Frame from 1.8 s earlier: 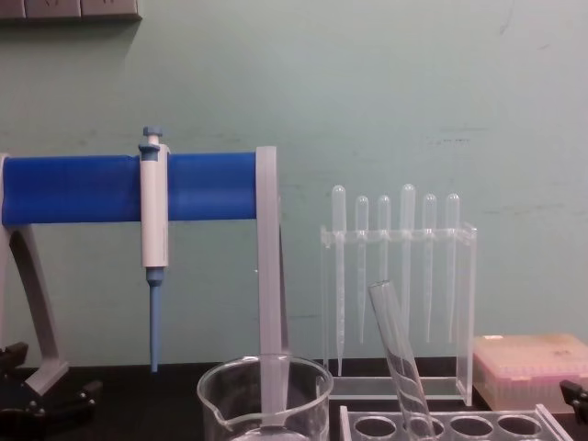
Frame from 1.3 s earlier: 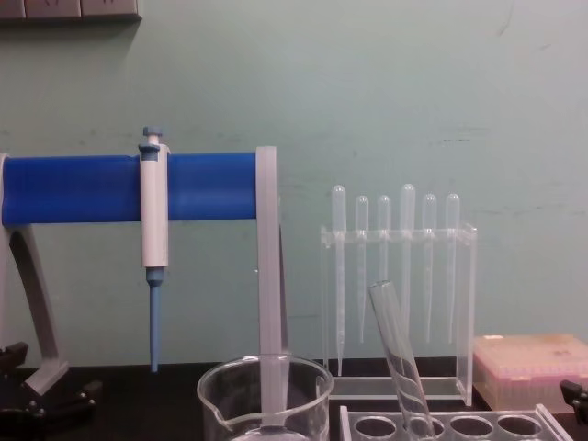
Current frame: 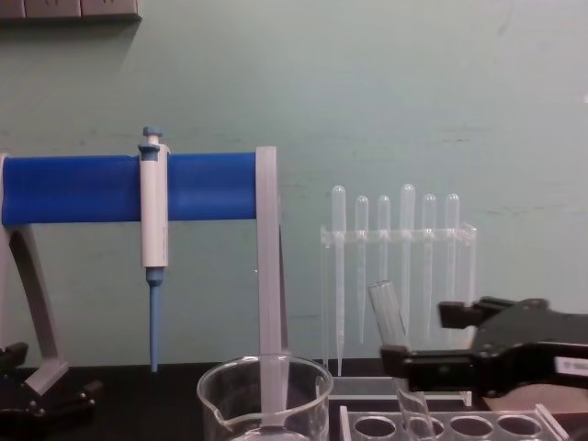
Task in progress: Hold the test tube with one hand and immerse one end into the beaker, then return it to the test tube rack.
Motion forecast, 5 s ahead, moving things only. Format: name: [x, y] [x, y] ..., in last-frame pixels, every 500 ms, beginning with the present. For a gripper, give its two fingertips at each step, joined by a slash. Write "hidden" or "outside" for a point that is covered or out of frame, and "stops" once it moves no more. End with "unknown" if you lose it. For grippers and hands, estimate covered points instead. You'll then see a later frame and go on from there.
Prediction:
glass test tube: [413, 405] [414, 405] [414, 404] [421, 356] [442, 277] stops
right gripper: [385, 360]/[442, 314] [375, 357]/[415, 325] [364, 355]/[388, 336] [371, 294]/[390, 284] [400, 216]/[420, 209] stops

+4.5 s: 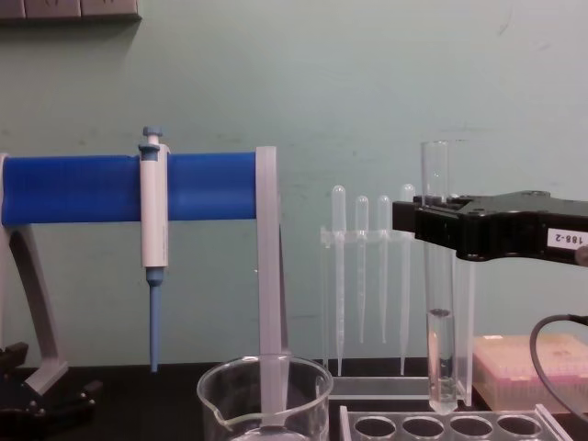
glass test tube: [439, 277] [439, 277] [439, 277] [436, 276] [434, 274] [324, 240] [271, 296] [267, 372] stops
right gripper: [396, 216]/[417, 209] [396, 216]/[417, 209] [396, 216]/[417, 209] [394, 214]/[415, 206] [391, 211]/[413, 204] [283, 180]/[306, 174] [232, 234]/[254, 227] [228, 312]/[251, 304] stops

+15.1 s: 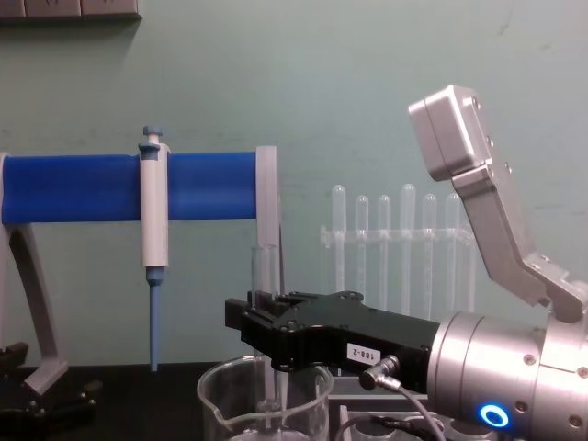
glass test tube: [267, 372] [267, 372] [267, 372] [296, 242] [373, 182] [421, 302] [416, 345] [415, 366] [413, 388] [412, 406] [412, 406]
right gripper: [228, 312]/[251, 304] [228, 312]/[251, 304] [228, 312]/[251, 304] [255, 180]/[278, 174] [330, 118]/[354, 112] [377, 240]/[399, 232] [372, 288]/[393, 278] [423, 319]/[460, 300] [474, 351]/[526, 321] [520, 379]/[580, 341] [545, 394]/[584, 355]

